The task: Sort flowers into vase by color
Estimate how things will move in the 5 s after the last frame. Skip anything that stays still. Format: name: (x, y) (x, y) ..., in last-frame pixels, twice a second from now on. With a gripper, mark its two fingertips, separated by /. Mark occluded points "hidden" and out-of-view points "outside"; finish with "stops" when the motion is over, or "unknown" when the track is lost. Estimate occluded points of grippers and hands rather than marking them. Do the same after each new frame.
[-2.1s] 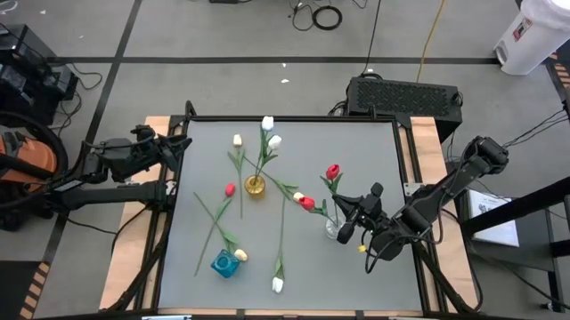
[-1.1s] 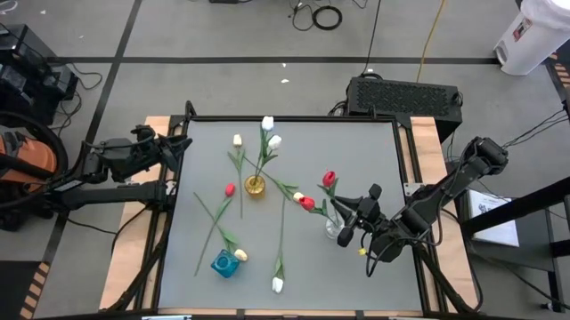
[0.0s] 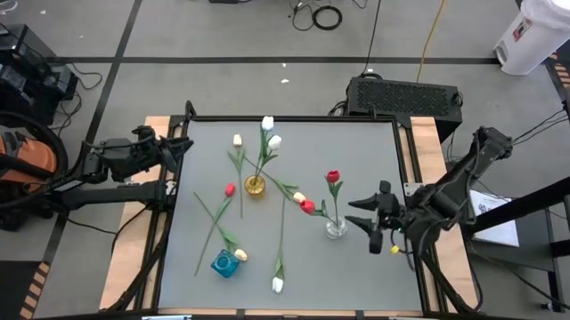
robot's left gripper: (190, 139)/(194, 143) (198, 173)/(202, 174) (210, 191)/(217, 191) (214, 198)/(222, 200) (219, 197)/(227, 200) (219, 198)/(227, 202) stops
robot's right gripper: (345, 216)/(348, 204) (365, 190)/(367, 179) (368, 186)/(370, 175) stops

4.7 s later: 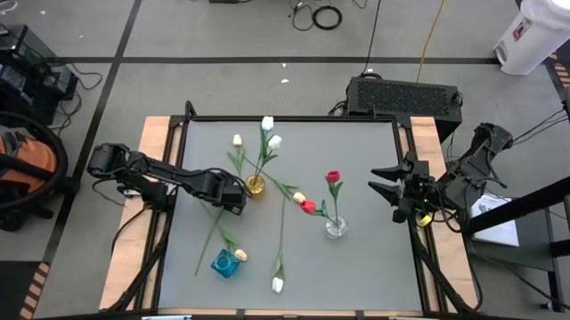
red tulip: (216, 222) (216, 222) (216, 222) (216, 222) (216, 222) (216, 225) (212, 226) (208, 224) (203, 202) (210, 174) (224, 139)
robot's left gripper: (221, 198)/(229, 202) (222, 202)/(230, 205) (217, 203)/(225, 207) (223, 204)/(231, 208) (222, 205)/(229, 209) (223, 209)/(224, 210) (225, 212)/(225, 212) (218, 211)/(218, 211) (212, 186)/(212, 186) (217, 162)/(217, 162) (228, 131)/(228, 131)

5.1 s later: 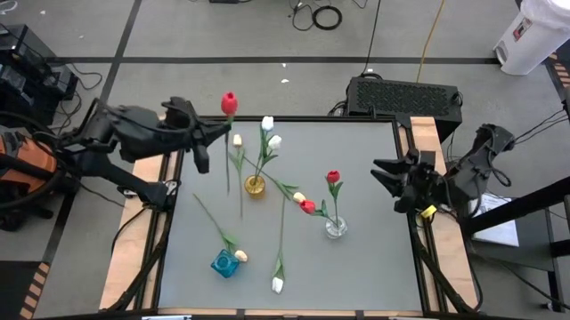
red tulip: (227, 132) (238, 127) (250, 123) (256, 120) (262, 119) (276, 124) (283, 128) (285, 132) (286, 134) stops
robot's left gripper: (230, 125)/(230, 126) (242, 124)/(242, 124) (253, 120)/(253, 121) (255, 119)/(255, 119) (263, 116)/(263, 116) (276, 119)/(276, 119) (285, 124)/(285, 125) (285, 128)/(285, 128) (286, 129)/(286, 130) (286, 130)/(286, 130) (286, 134)/(286, 135)
robot's right gripper: (372, 170)/(374, 161) (380, 148)/(383, 136) (362, 149)/(366, 135) (327, 157)/(331, 144) (306, 149)/(309, 134) (288, 142)/(292, 126) (287, 141)/(292, 126) (288, 140)/(292, 125) (287, 142)/(291, 128) (283, 151)/(285, 136) (273, 153)/(276, 138)

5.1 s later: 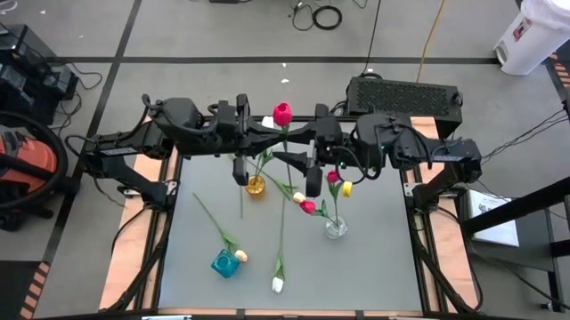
red tulip: (285, 139) (285, 140) (285, 141) (285, 143) (299, 127) (330, 133) (364, 146) (399, 159) (435, 126) (445, 119) (420, 140)
robot's left gripper: (286, 135)/(286, 135) (286, 136)/(286, 136) (286, 136)/(286, 136) (286, 136)/(286, 139) (275, 127)/(276, 133) (269, 130)/(270, 136) (270, 131)/(271, 137) (269, 134)/(270, 139) (266, 134)/(267, 140) (242, 124)/(245, 128) (194, 106)/(198, 109)
robot's right gripper: (273, 152)/(276, 136) (275, 148)/(277, 139) (276, 144)/(276, 144) (276, 144)/(276, 144) (289, 127)/(289, 127) (324, 103)/(324, 103) (369, 138)/(369, 138) (388, 164)/(388, 164) (419, 135)/(419, 135) (431, 124)/(431, 124) (399, 157)/(399, 157)

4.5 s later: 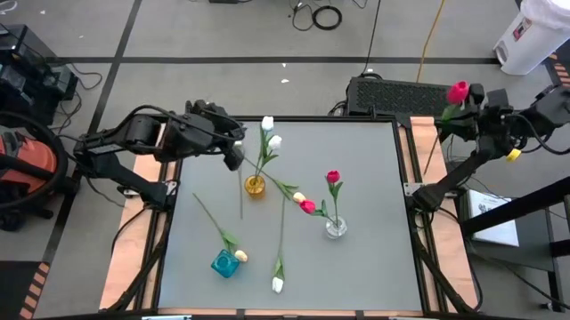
red tulip: (445, 119) (420, 140) (395, 161) (370, 181) (361, 185) (353, 189) (352, 188) (348, 191) (344, 196) (341, 199) (340, 199)
robot's left gripper: (242, 124)/(245, 128) (194, 106)/(198, 109) (175, 113)/(179, 116) (199, 126)/(202, 128) (220, 134)/(223, 136) (222, 125)/(225, 128) stops
robot's right gripper: (431, 124)/(431, 124) (399, 157)/(399, 157) (382, 174)/(382, 174) (362, 180)/(362, 180) (352, 184)/(352, 184) (345, 190)/(345, 190) (345, 187)/(345, 187) (341, 189)/(341, 189) (338, 193)/(338, 193) (335, 196)/(335, 196) (334, 197)/(335, 196)

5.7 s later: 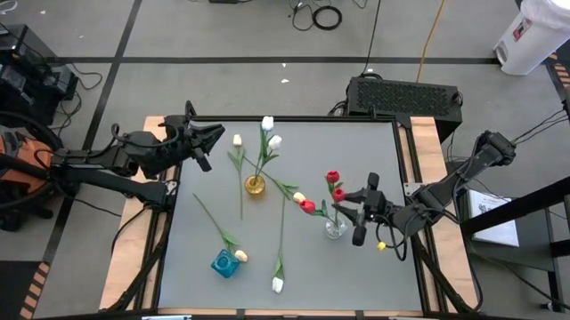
red tulip: (338, 207) (333, 203) (329, 200) stops
robot's left gripper: (222, 126)/(225, 129) (222, 126)/(225, 129) (224, 130)/(226, 133) (211, 141)/(213, 145) (212, 143)/(213, 146) (236, 182)/(238, 184) (251, 204)/(254, 204) (280, 228)/(284, 228) (274, 238)/(277, 239) (272, 240)/(279, 242) (276, 244)/(285, 244)
robot's right gripper: (332, 205)/(334, 198) (334, 216)/(337, 203) (350, 199)/(352, 187) (368, 180)/(367, 169) (371, 162)/(374, 147) (366, 156)/(373, 140) (362, 163)/(369, 147) (360, 169)/(366, 153) (358, 176)/(363, 160) stops

